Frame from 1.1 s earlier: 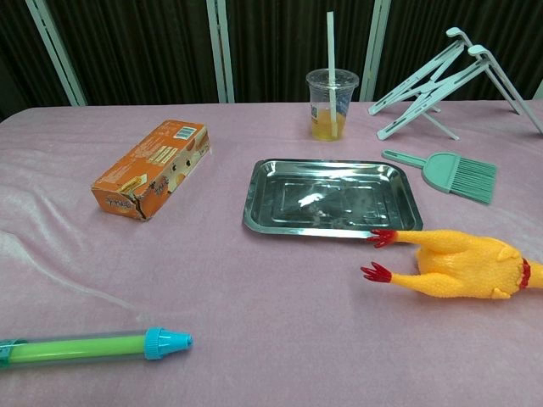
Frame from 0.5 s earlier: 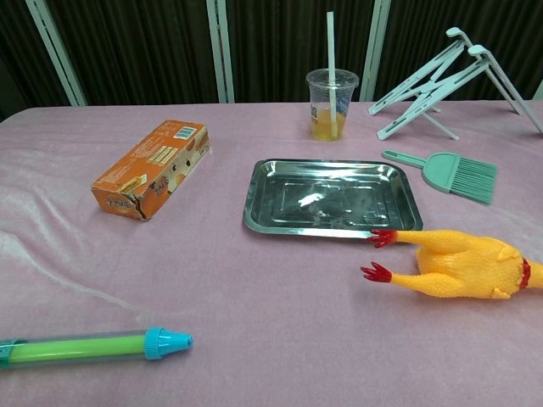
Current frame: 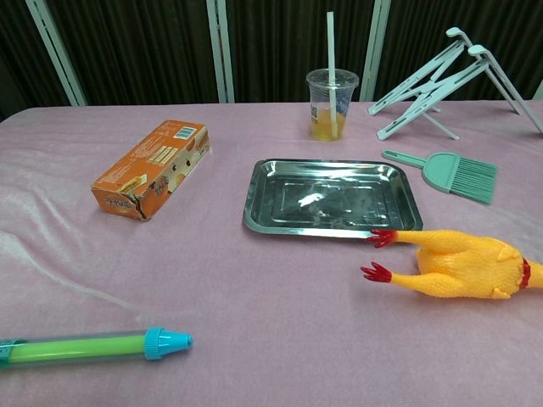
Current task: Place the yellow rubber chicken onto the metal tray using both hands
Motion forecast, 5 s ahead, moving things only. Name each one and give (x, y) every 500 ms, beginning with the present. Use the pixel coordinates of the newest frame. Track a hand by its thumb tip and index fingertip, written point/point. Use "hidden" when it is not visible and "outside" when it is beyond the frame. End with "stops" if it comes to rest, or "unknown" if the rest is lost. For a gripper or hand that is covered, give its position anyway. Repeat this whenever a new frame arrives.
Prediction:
yellow rubber chicken: (485, 267) (485, 267) (485, 267) (485, 267) (477, 262) (455, 248) (420, 218) (380, 199) (343, 208) (314, 207) (301, 202)
metal tray: (333, 198) (333, 198) (333, 198) (333, 198) (329, 197) (323, 196) stops
left robot hand: outside outside outside outside outside outside (53, 217)/(80, 127) (165, 219)/(211, 132) (250, 220)/(288, 140) (265, 222)/(294, 162) (267, 208)/(283, 163)
right robot hand: outside (541, 254)/(529, 201) (541, 280)/(541, 230) (541, 288)/(540, 256) (540, 290)/(539, 265) (530, 273)/(529, 249) (503, 233)/(503, 210) (465, 215)/(464, 189) (426, 223)/(425, 197) (395, 223)/(394, 196) (380, 226)/(379, 200)

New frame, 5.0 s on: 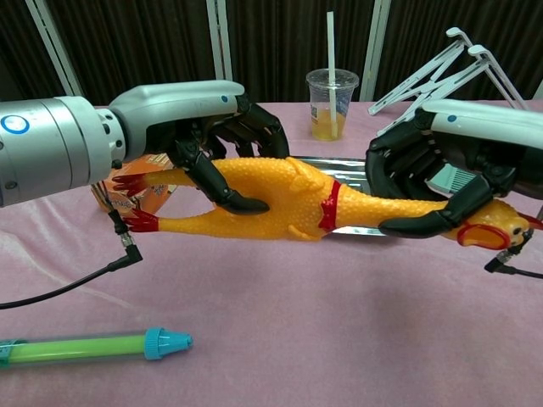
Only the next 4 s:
yellow rubber chicken: (301, 202) (305, 206) (323, 209) (345, 160) (338, 145) (328, 156) (337, 168) (337, 182) (337, 182)
left robot hand: (267, 208)/(283, 163) (262, 218)/(297, 146) (226, 213)/(267, 105) (146, 209)/(193, 100) (62, 216)/(117, 98) (46, 232)/(97, 119) (50, 241)/(99, 133) (44, 232)/(93, 124) outside
right robot hand: (380, 226)/(379, 200) (383, 227)/(382, 202) (400, 221)/(400, 196) (408, 170)/(413, 151) (387, 152)/(394, 136) (368, 161)/(371, 145) (380, 174)/(368, 142) (414, 170)/(397, 113) (505, 122)/(497, 103)

